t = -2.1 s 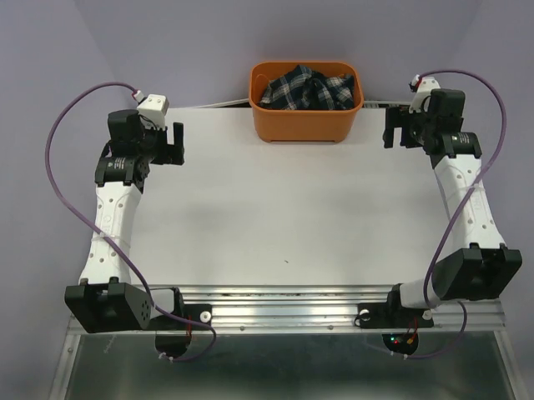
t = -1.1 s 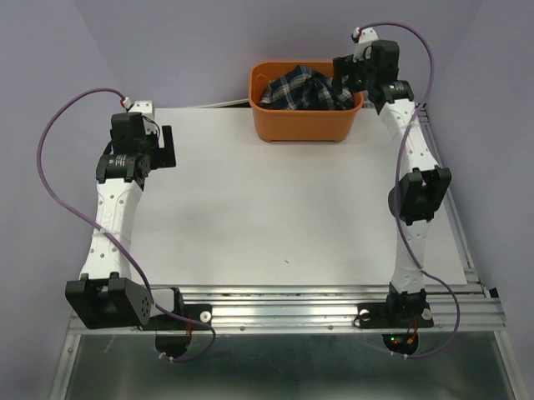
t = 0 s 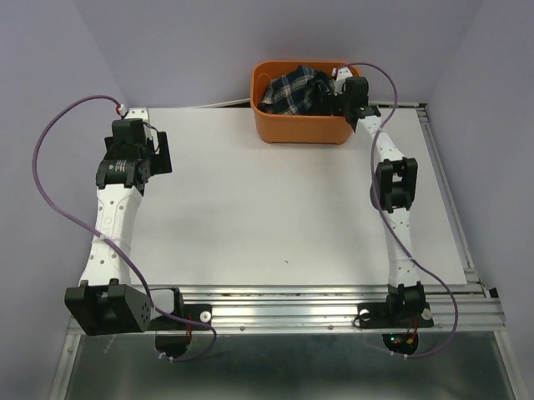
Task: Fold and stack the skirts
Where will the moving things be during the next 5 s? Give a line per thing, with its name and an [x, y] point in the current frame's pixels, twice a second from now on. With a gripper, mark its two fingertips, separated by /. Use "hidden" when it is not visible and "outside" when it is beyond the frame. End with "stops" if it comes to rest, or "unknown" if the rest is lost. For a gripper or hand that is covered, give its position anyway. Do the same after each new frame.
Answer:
dark plaid skirt: [305, 94] [313, 89] [320, 83] [327, 77] [369, 50] [398, 89] [346, 214] [317, 217] [317, 205] stops
orange plastic bin: [307, 102] [311, 102] [314, 102] [318, 102] stops
robot's left gripper: [129, 167]/[162, 163] [132, 168]/[164, 164] [131, 168]/[163, 164] [129, 170]/[162, 166] [127, 169]/[160, 164] [132, 155]/[165, 150] [157, 153]/[189, 163] [177, 179]/[203, 192] [179, 176]/[204, 187] [234, 169]/[251, 187] [277, 159]/[288, 181]
robot's right gripper: [328, 113]/[346, 108] [340, 128]/[350, 123] [350, 108]/[350, 108] [365, 37]/[365, 37] outside outside [344, 119]/[344, 119] [329, 165]/[329, 165] [332, 129]/[332, 129] [322, 132]/[343, 134] [347, 145]/[370, 143]

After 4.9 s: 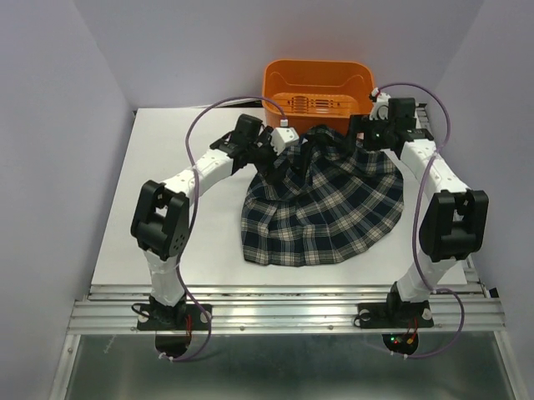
dark plaid skirt: [319, 203] [318, 205] [313, 205] [300, 195] [288, 187] [287, 197] [291, 199] [292, 200] [294, 202] [293, 202] [286, 206]
robot's left gripper: [274, 156]/[286, 177] [292, 178]/[292, 179] [277, 172]/[278, 174] [264, 166]/[265, 168] [228, 140]/[229, 141] [227, 201]/[236, 226] [230, 202]/[230, 228] [265, 200]/[265, 220] [258, 216]/[259, 235] [238, 201]/[238, 201] [233, 209]/[236, 218]
robot's right gripper: [342, 144]/[365, 142] [359, 149]/[381, 143] [344, 152]/[356, 138] [335, 146]/[335, 146] [345, 123]/[345, 123] [330, 219]/[330, 219] [335, 218]/[335, 218] [336, 220]/[336, 220] [337, 221]/[337, 221] [341, 223]/[341, 223] [338, 229]/[339, 225]

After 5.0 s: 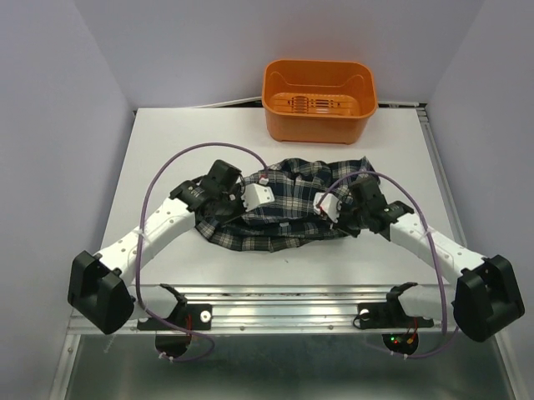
dark plaid skirt: [285, 206] [288, 209] [290, 209] [290, 209] [290, 205] [278, 186] [281, 172] [291, 227] [284, 225] stops
robot's left gripper: [233, 210]/[235, 217] [231, 201]/[237, 227] [228, 222]/[227, 250] [239, 220]/[234, 248] [246, 235]/[246, 235] [221, 145]/[222, 147] [205, 139]/[208, 141] [207, 153]/[209, 155] [191, 152]/[215, 165] [214, 189]/[229, 200] [198, 208]/[214, 221]
robot's right gripper: [338, 227]/[339, 225] [336, 233]/[344, 208] [355, 253]/[356, 225] [346, 239]/[346, 222] [344, 226]/[344, 226] [361, 150]/[361, 150] [382, 121]/[383, 121] [376, 151]/[376, 151] [355, 172]/[373, 155] [352, 215]/[361, 207] [372, 219]/[387, 212]

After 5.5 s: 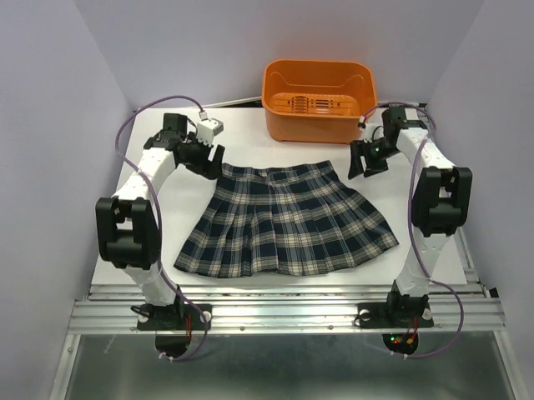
dark plaid skirt: [284, 225] [284, 225] [284, 225] [284, 226] [284, 227] [284, 231] [284, 234] [283, 235] [282, 237] [287, 183] [296, 130]
robot's left gripper: [205, 166]/[222, 175] [212, 174]/[227, 176] [213, 176]/[227, 176] [219, 176]/[224, 176] [219, 167]/[220, 167] [214, 176]/[222, 176] [214, 174]/[228, 174] [222, 173]/[233, 173] [227, 173]/[227, 173] [220, 124]/[220, 124] [245, 95]/[245, 95]
robot's right gripper: [349, 178]/[364, 176] [334, 174]/[345, 178] [331, 166]/[339, 171] [331, 169]/[331, 169] [348, 163]/[348, 163] [343, 181]/[345, 183] [340, 173]/[347, 178] [337, 179]/[341, 181] [340, 178]/[340, 178] [360, 117]/[360, 117] [377, 75]/[377, 75]

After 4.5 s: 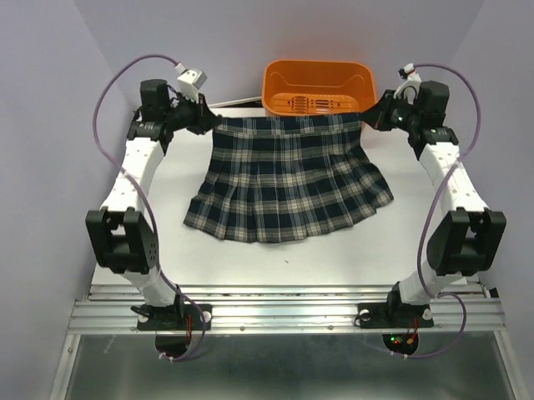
dark plaid skirt: [287, 179] [296, 127] [300, 153] [297, 156] [299, 219] [284, 224] [284, 223] [281, 223] [272, 224] [271, 228] [269, 248]
robot's left gripper: [219, 119]/[219, 119] [252, 97]/[252, 97] [234, 94]/[234, 94] [214, 123]/[214, 123] [207, 139]/[207, 139] [225, 155]/[238, 160] [220, 171]/[227, 173] [226, 201]/[227, 201] [250, 174]/[251, 174] [229, 173]/[236, 176] [234, 206]/[239, 210]
robot's right gripper: [362, 114]/[362, 114] [373, 76]/[373, 76] [385, 79]/[385, 79] [405, 101]/[405, 101] [405, 124]/[405, 124] [353, 162]/[372, 160] [348, 176]/[354, 172] [344, 227]/[346, 223] [304, 250]/[306, 246] [313, 222]/[315, 218] [310, 265]/[311, 261]

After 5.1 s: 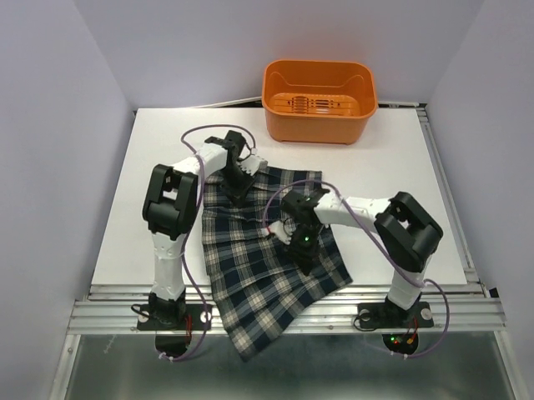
dark plaid skirt: [269, 251] [275, 255] [277, 260] [277, 257] [277, 258] [276, 259] [274, 260] [274, 262] [271, 252] [269, 229] [275, 203]
robot's left gripper: [238, 204]/[243, 208] [254, 208]/[258, 213] [255, 201]/[261, 214] [259, 144]/[265, 159] [258, 165]/[260, 178] [249, 168]/[252, 180] [252, 144]/[256, 159] [243, 164]/[246, 177] [243, 178]/[243, 178] [239, 129]/[239, 129] [229, 128]/[229, 128]
robot's right gripper: [306, 274]/[307, 270] [302, 206]/[307, 198] [330, 187]/[341, 181] [332, 191]/[341, 185] [333, 193]/[336, 190] [334, 190]/[335, 190] [323, 192]/[323, 192] [325, 184]/[326, 183] [325, 186]/[326, 185] [331, 162]/[331, 161] [335, 148]/[336, 147]

